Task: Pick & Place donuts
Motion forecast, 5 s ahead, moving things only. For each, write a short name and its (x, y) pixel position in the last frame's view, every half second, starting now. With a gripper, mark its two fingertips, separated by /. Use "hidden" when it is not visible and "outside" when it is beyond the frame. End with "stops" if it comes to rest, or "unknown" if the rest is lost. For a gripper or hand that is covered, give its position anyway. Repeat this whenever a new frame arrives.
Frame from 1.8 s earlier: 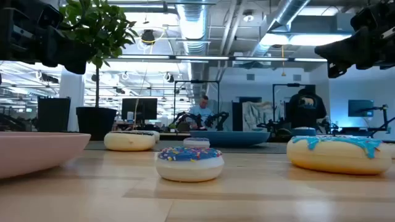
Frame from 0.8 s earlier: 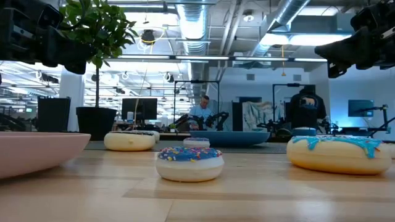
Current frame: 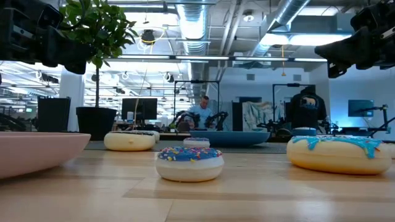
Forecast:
robot's left gripper: (96, 52)/(96, 52) (97, 50)/(97, 50) (96, 42)/(96, 42) (144, 27)/(144, 27) (215, 52)/(215, 52) (190, 95)/(195, 95) (153, 113)/(163, 117) (145, 124)/(153, 127) (143, 133)/(149, 135) (145, 135)/(149, 137) (146, 135)/(148, 136)

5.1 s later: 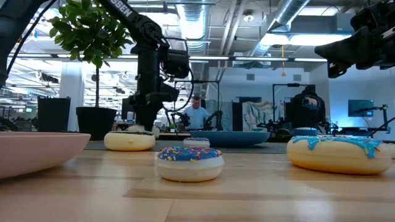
large yellow donut: (142, 133) (129, 92) (63, 50) (1, 53) hidden hidden hidden hidden hidden hidden hidden
robot's left gripper: (146, 132)/(148, 132) (138, 98)/(140, 99) (49, 41)/(49, 37) outside outside outside outside outside outside (198, 45)/(203, 36) (137, 45)/(136, 33)
robot's right gripper: (314, 53)/(314, 53) (314, 53)/(314, 53) (314, 53)/(314, 53) (314, 53)/(314, 53) (314, 53)/(314, 53) (314, 53)/(314, 53) (314, 53)/(314, 53) (314, 53)/(314, 53) (315, 53)/(315, 53) (311, 36)/(311, 36) (294, 75)/(294, 75)

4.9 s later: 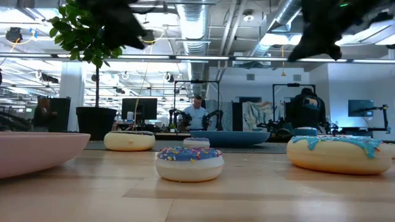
robot's left gripper: (147, 47)/(147, 35) (115, 35)/(112, 20) (115, 35)/(114, 20) (116, 36)/(116, 22) (113, 42)/(114, 28) (113, 43)/(114, 30) (113, 43)/(114, 29) (113, 43)/(114, 29) (113, 43)/(113, 30) (114, 43)/(114, 31) (117, 50)/(117, 39)
robot's right gripper: (288, 64)/(288, 64) (304, 106)/(314, 106) (304, 133)/(328, 132) (302, 148)/(323, 146) (304, 144)/(319, 144) (307, 145)/(319, 144) (234, 90)/(242, 96) (213, 122)/(221, 123) (214, 129)/(225, 130) (218, 125)/(230, 127) (240, 73)/(250, 79)

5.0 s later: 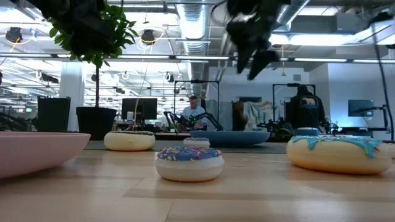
large chocolate-frosted donut: (130, 141) (130, 141) (130, 141) (130, 141) (130, 141) (122, 113) (115, 86) (70, 83) (20, 106) (8, 123) (4, 131)
robot's left gripper: (117, 50)/(117, 39) (135, 66)/(130, 56) (156, 90)/(152, 85) (131, 127)/(128, 132) (131, 141)/(128, 145) (133, 145)/(131, 148) (138, 126)/(140, 126) (52, 85)/(47, 79) outside outside (8, 95)/outside
robot's right gripper: (240, 73)/(250, 79) (310, 67)/(319, 77) (345, 83)/(349, 88) (351, 79)/(355, 86) (345, 77)/(349, 84) (342, 76)/(346, 83) (343, 76)/(346, 83) (343, 76)/(346, 83) (342, 76)/(345, 82) (339, 73)/(342, 80) (339, 72)/(341, 80)

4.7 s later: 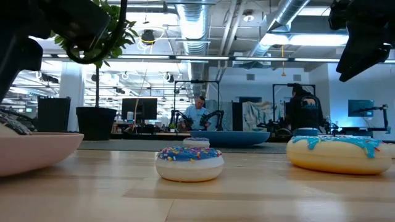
robot's left gripper: outside (59, 71)/(59, 65) (176, 66)/(176, 66) (121, 49)/(121, 49) (90, 37)/(90, 36) (81, 42)/(81, 42) stops
robot's right gripper: (339, 73)/(342, 80) (335, 71)/(338, 79) (291, 55)/(300, 69) (216, 57)/(229, 71) (164, 104)/(193, 115) (179, 134)/(216, 140) (179, 132)/(215, 137) (177, 134)/(211, 139) (178, 135)/(211, 141) (176, 135)/(208, 141) (174, 144)/(207, 150)

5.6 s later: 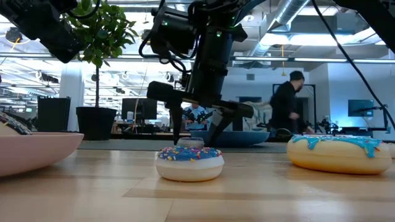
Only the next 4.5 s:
small purple-frosted donut: (191, 143) (190, 143) (188, 143) (188, 143) (188, 143) (188, 143) (188, 143) (189, 142) (198, 99) (236, 108)
robot's right gripper: (178, 145)/(205, 149) (182, 145)/(201, 148) (183, 143)/(199, 145) (172, 141)/(200, 146) (172, 135)/(203, 141) (173, 137)/(203, 142) (173, 141)/(202, 145) (178, 143)/(199, 146) (180, 101)/(194, 106) (240, 105)/(250, 103)

